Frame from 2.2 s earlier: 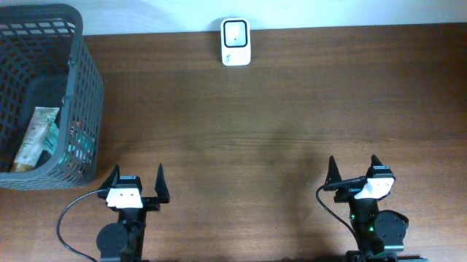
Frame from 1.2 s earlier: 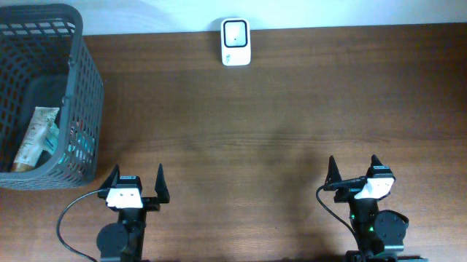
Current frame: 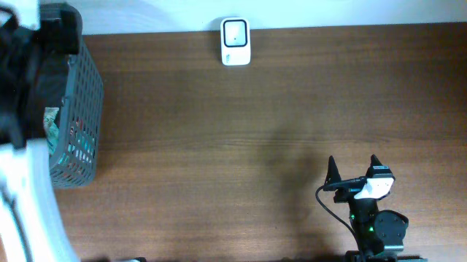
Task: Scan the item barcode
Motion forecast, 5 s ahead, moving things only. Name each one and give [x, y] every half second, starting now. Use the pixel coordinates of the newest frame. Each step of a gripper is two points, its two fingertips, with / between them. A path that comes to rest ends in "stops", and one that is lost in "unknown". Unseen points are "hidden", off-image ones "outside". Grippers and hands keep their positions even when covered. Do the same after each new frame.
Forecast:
teal wipes pouch: [53, 138] [53, 138] hidden hidden hidden [223, 54] [266, 107] [271, 115] stops
white tube with gold cap: [35, 139] [35, 139] [35, 139] [35, 139] [33, 139] [32, 139] [32, 139] [32, 139] [32, 139] [40, 126] [49, 106]
robot's left gripper: outside/[65, 7] outside [29, 123]/[54, 103] [58, 154]/[59, 153] outside [226, 58]/[227, 58] [210, 58]/[243, 57] outside [6, 130]/[37, 124] [23, 142]/[44, 146] [45, 94]/[46, 94]

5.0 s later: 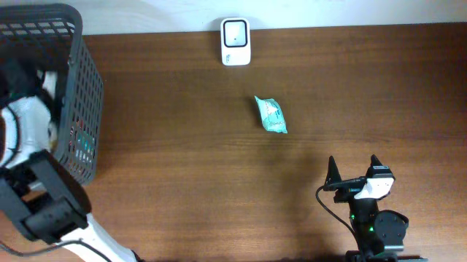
white tube with gold cap: [48, 111] [60, 36] [189, 78] [251, 121] [255, 123] stops
red snack bar: [77, 134] [77, 134] [77, 134] [77, 134] [77, 134] [77, 134] [77, 134] [76, 135] [71, 144] [71, 144] hidden
robot's left gripper: [45, 111]/[45, 111] [33, 11]/[33, 11] [218, 77]/[218, 77] [240, 113]/[256, 112] [9, 11]/outside outside/[24, 100] [43, 144]/[76, 135] [63, 146]/[84, 141] [54, 127]/[54, 127] [47, 143]/[66, 135] [56, 154]/[69, 148]

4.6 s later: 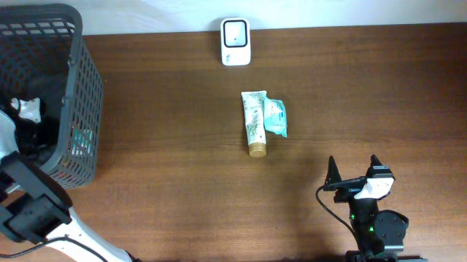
red snack bar: [71, 144] hidden hidden [124, 33] [218, 111] [232, 126] stops
small green tissue pack: [82, 141] [82, 141] [82, 141] [82, 141] [82, 141] [82, 141] [82, 141] [82, 141] [82, 141] [44, 82] [58, 35]
robot's left gripper: [48, 147]/[67, 140] [58, 155]/[71, 149] [8, 107]/[8, 107] [87, 9]/[87, 9] [231, 112]/[231, 112] [223, 109]/[242, 104] outside [15, 121]/[42, 108] [65, 148]/[85, 138] [49, 123]/[50, 123] [68, 12]/[70, 10]

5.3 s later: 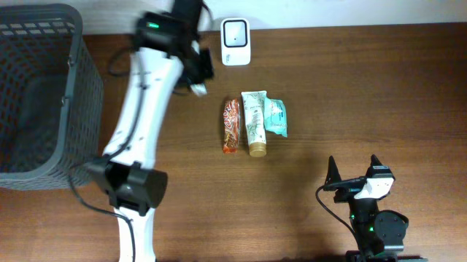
white tube with gold cap: [255, 123] [255, 123] [255, 123] [255, 123] [255, 123] [255, 123] [247, 125] [233, 128] stops
red snack bar: [231, 126] [231, 126] [231, 126] [231, 126] [231, 126] [231, 126] [225, 127] [213, 129] stops
small green tissue pack: [198, 82] [208, 118] [211, 128] [211, 128] [211, 128] [211, 128] [206, 129] [197, 131] [185, 135] stops
robot's left gripper: [198, 85]/[200, 84] [195, 99]/[214, 97] [61, 36]/[109, 11] stops
robot's right gripper: [332, 158]/[370, 156] [332, 158]/[370, 156] [332, 158]/[370, 156] [323, 184]/[370, 158] [321, 83]/[359, 66] [281, 96]/[307, 99] [270, 118]/[274, 118] [262, 117]/[262, 117] [263, 119]/[293, 114] [278, 110]/[304, 118] [276, 110]/[277, 111]

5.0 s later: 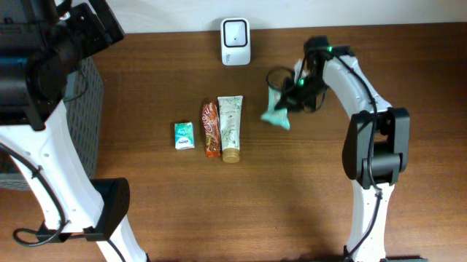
teal wipes pouch: [277, 108] [283, 48] [409, 74] [464, 132] [464, 132] [464, 132] [464, 132] [464, 132] [464, 132] [464, 132] hidden
white tube with gold cap: [231, 128] [231, 128] [231, 128] [231, 128] [231, 128] [233, 128] [244, 126] [241, 106] [267, 31] [382, 62] [438, 115]
robot's right gripper: [275, 103]/[276, 104] [227, 15]/[227, 15] [420, 67]/[421, 67] [444, 60]/[462, 90] [244, 106]/[270, 108] [216, 129]/[241, 126] [228, 124]/[248, 120] [230, 115]/[232, 114] [237, 30]/[237, 30] [425, 69]/[425, 69] [446, 66]/outside

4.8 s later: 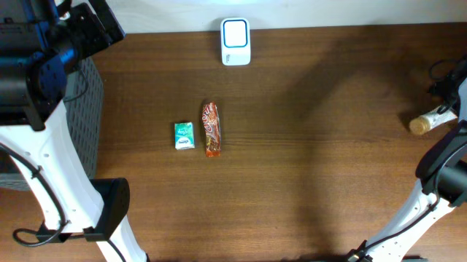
red snack bar: [212, 130] [212, 130] [212, 130] [217, 110] [228, 70] [278, 32] [455, 127] [449, 130] stops
small green tissue pack: [185, 135] [185, 135] [185, 135] [185, 135] [185, 135] [185, 135] [185, 135] [185, 135] [185, 135] [183, 128] [182, 123]
robot's right gripper: [438, 92]/[462, 112] [320, 34]/[342, 44] [197, 125]/[217, 121] [209, 132]/[216, 131] [231, 33]/[231, 33] [296, 27]/[296, 27] outside [315, 53]/[333, 63] [177, 138]/[194, 139] [177, 138]/[177, 138] [197, 109]/[197, 109]

